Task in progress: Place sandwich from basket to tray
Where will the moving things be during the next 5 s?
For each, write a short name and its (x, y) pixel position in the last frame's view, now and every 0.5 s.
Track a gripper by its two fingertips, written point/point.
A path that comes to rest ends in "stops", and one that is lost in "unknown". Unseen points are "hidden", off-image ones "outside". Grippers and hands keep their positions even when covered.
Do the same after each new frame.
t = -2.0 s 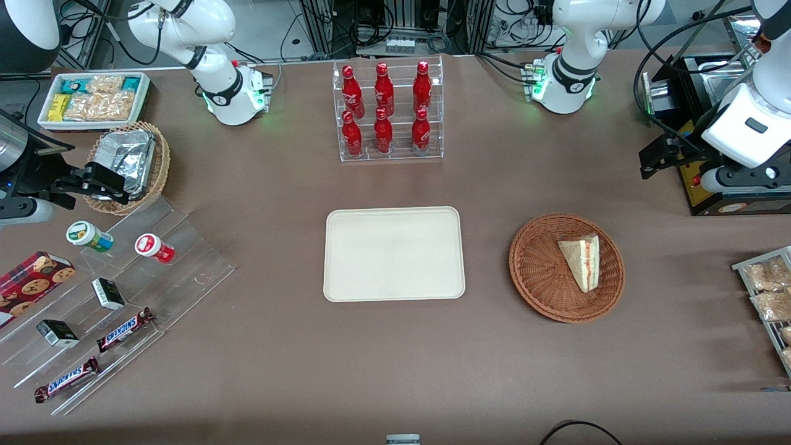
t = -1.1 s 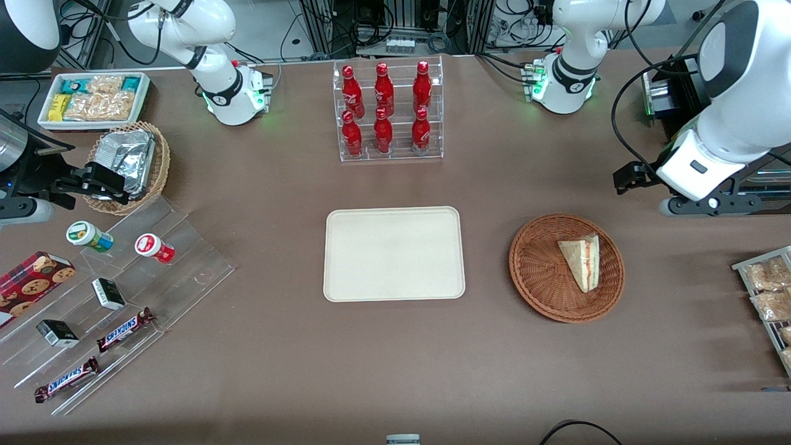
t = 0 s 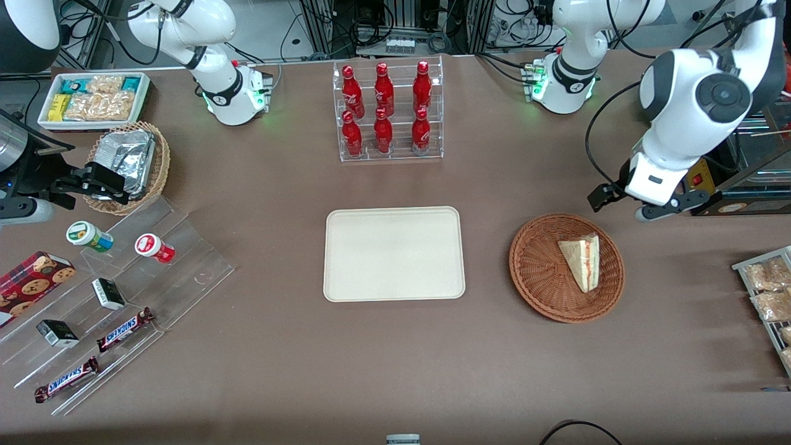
wrapped triangular sandwich: (582, 261) (582, 261) (582, 261) (582, 261) (583, 261) (590, 256) (602, 245) (594, 235) (551, 227) (509, 225) (474, 232)
gripper: (596, 208)/(632, 196) (578, 222)/(611, 212) (575, 233)/(607, 223) (574, 245)/(603, 236) (583, 246)/(591, 243) (593, 240)/(597, 239) (610, 228)/(614, 226) (603, 214)/(607, 213) (557, 203)/(562, 203) (511, 196)/(515, 196) (474, 204)/(479, 204)

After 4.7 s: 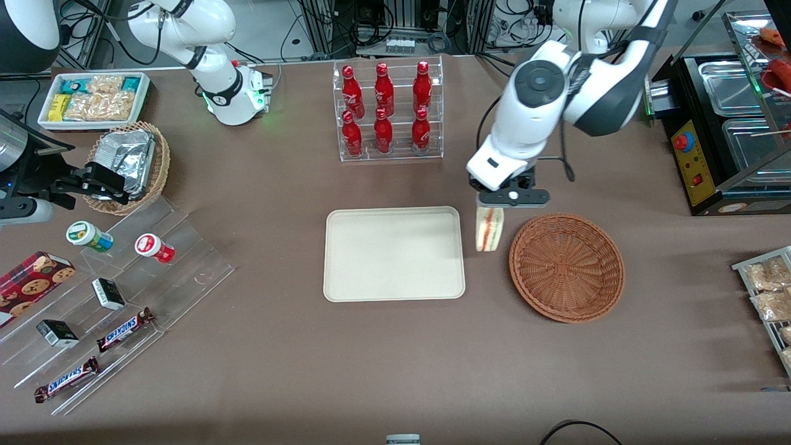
wrapped triangular sandwich: (489, 227) (462, 236) (447, 247) (432, 258) (424, 263) (419, 267) stops
gripper: (492, 199)/(497, 199) (460, 208)/(465, 208) (444, 219)/(448, 218) (432, 231)/(436, 230) (423, 237)/(427, 237) (420, 242)/(424, 241) (418, 243)/(423, 243) (408, 242)/(432, 241) (408, 242)/(443, 240) (409, 234)/(447, 229) (436, 235)/(475, 225)

